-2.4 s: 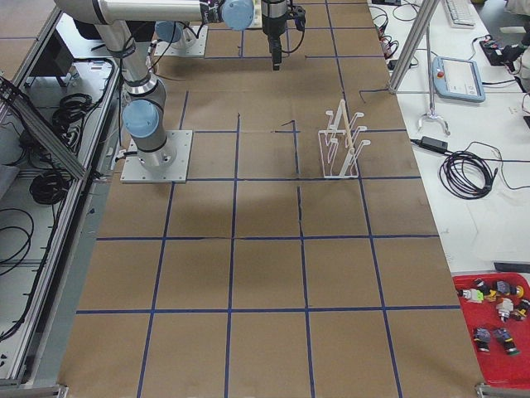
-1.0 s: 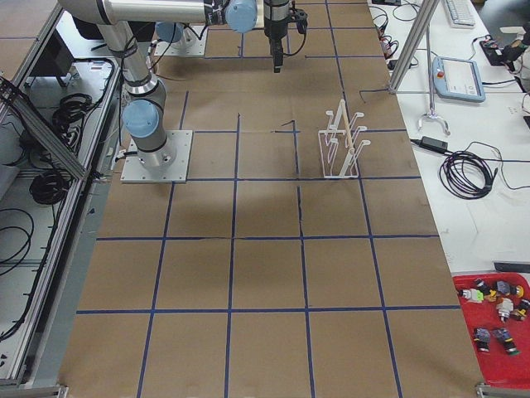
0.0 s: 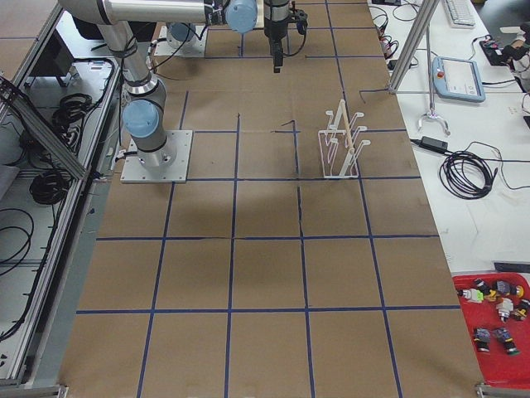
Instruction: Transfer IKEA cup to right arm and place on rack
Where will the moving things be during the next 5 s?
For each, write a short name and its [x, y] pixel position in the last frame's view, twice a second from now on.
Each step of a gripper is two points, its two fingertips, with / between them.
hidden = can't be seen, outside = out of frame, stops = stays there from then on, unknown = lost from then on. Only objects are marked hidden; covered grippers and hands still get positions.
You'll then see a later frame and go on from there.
robot's left gripper: outside outside outside/[271, 3] [275, 5]/[274, 13] [276, 10]/[276, 19] [278, 13]/[277, 21] [278, 16]/[278, 19] [281, 10]/[281, 10] outside outside outside
robot's right gripper: [274, 56]/[277, 72] [274, 56]/[277, 72] [274, 56]/[277, 72] [274, 56]/[277, 73] [274, 56]/[277, 72] [274, 56]/[277, 72] [274, 56]/[277, 72] [274, 56]/[277, 72] [281, 49]/[282, 67] [296, 34]/[294, 55] [307, 23]/[303, 47]

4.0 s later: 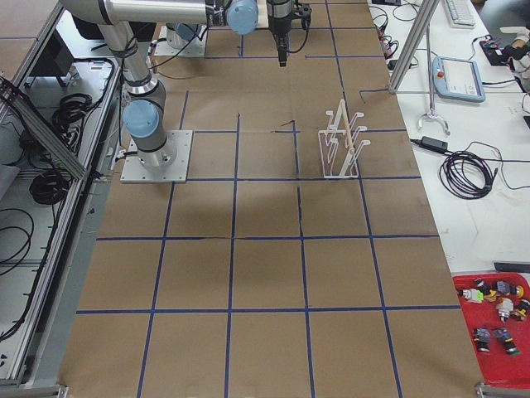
white cup: hidden hidden hidden [325, 1] [317, 6] [312, 12] [311, 18] [310, 24] stops
robot's left gripper: outside outside outside outside [312, 6]/[311, 6] [303, 13]/[303, 13] [306, 20]/[305, 20] [304, 26]/[304, 26] stops
robot's right gripper: [282, 48]/[283, 66] [297, 32]/[295, 54] [308, 23]/[303, 47] [313, 20]/[307, 45] [318, 23]/[312, 47] [321, 32]/[313, 54] [320, 33]/[311, 54] [322, 29]/[310, 46] [322, 30]/[310, 46] [319, 31]/[306, 46] [321, 26]/[308, 41]

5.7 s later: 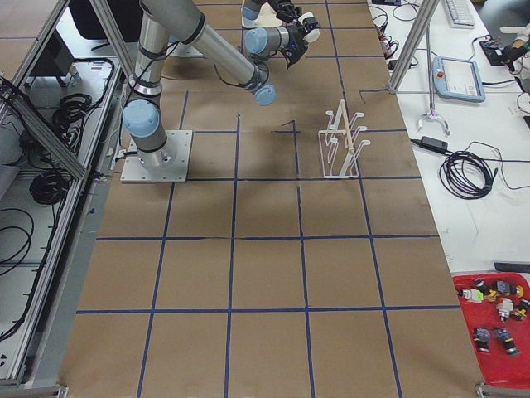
white cup: [310, 28] [310, 28] [310, 28] [310, 28] [314, 33] [317, 38] [327, 45] [340, 54] [353, 62] [361, 78] [365, 91]
robot's left gripper: [303, 27]/[303, 27] [303, 27]/[303, 27] [303, 27]/[303, 27] [305, 26]/[301, 26] [308, 19]/[296, 20] [308, 5]/[295, 6] [313, 3]/[306, 4] [322, 6]/[320, 9] outside/[312, 7] outside outside
robot's right gripper: [320, 27]/[308, 42] [320, 28]/[310, 40] [320, 28]/[311, 39] [320, 28]/[311, 39] [320, 28]/[311, 39] [323, 30]/[315, 43] [332, 39]/[330, 56] [343, 40]/[347, 55] [359, 48]/[363, 63] [370, 64]/[373, 78] [372, 83]/[375, 95]

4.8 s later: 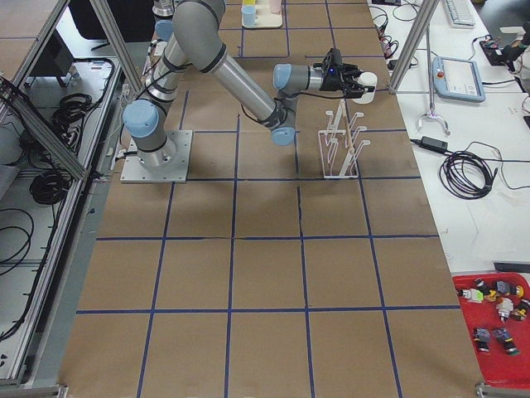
white cup: [364, 88] [365, 95] [365, 102] [365, 105] [363, 106] [362, 107] [361, 108] [360, 112] [359, 117] [357, 122] [357, 124]
robot's left gripper: outside outside outside outside outside outside outside/[248, 3] [249, 5]/[249, 14] [249, 11]/[249, 20] [249, 12]/[249, 20] [249, 15]/[249, 16]
robot's right gripper: [371, 75]/[375, 88] [372, 88]/[376, 99] [372, 92]/[376, 104] [371, 94]/[375, 106] [370, 96]/[374, 107] [369, 96]/[373, 107] [368, 98]/[372, 110] [368, 98]/[372, 111] [365, 96]/[370, 113] [366, 82]/[372, 99] [362, 53]/[369, 69]

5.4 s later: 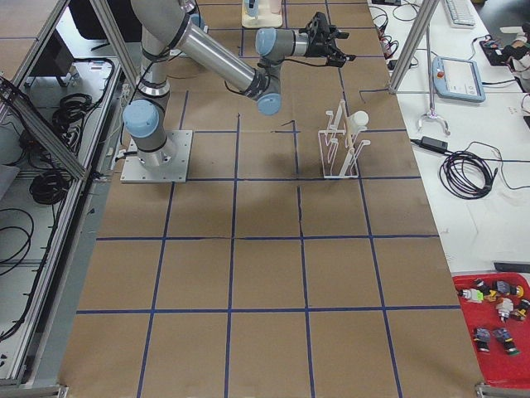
light blue cup: [251, 7] hidden hidden hidden hidden [341, 0] [336, 4] [327, 10] [318, 17] [316, 21] [315, 26]
robot's left gripper: [253, 8]/[253, 8] outside outside outside outside outside outside [320, 10]/[320, 10] [311, 19]/[310, 19] [308, 22]/[307, 22] [307, 23]/[307, 24]
robot's right gripper: [349, 37]/[355, 57] [331, 25]/[333, 51] [324, 19]/[322, 45] [320, 23]/[314, 46] [318, 23]/[311, 45] [317, 25]/[309, 47] [318, 27]/[310, 49] [319, 27]/[311, 49] [319, 26]/[311, 48] [320, 23]/[310, 43] [320, 18]/[310, 39]

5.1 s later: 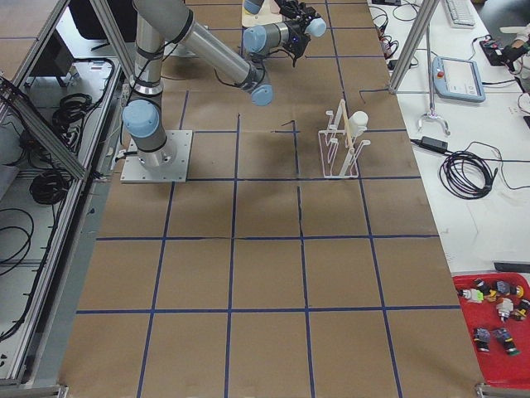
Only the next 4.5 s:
light blue cup: [315, 27] [315, 27] [315, 28] [316, 29] [316, 29] [316, 29] [316, 29] [321, 32] [328, 35] [338, 43]
robot's left gripper: [307, 24]/[306, 24] [307, 26]/[306, 26] [306, 26]/[306, 26] [306, 25]/[306, 26] [306, 25]/[306, 25] [307, 25]/[306, 25] [311, 22]/[301, 24] [315, 15]/[301, 17] [321, 5]/[311, 6] outside
robot's right gripper: [320, 18]/[310, 38] [321, 18]/[312, 38] [322, 19]/[313, 39] [323, 19]/[313, 39] [322, 21]/[315, 37] [322, 21]/[315, 36] [322, 21]/[315, 36] [323, 21]/[316, 35] [332, 24]/[326, 39] [344, 35]/[342, 53]

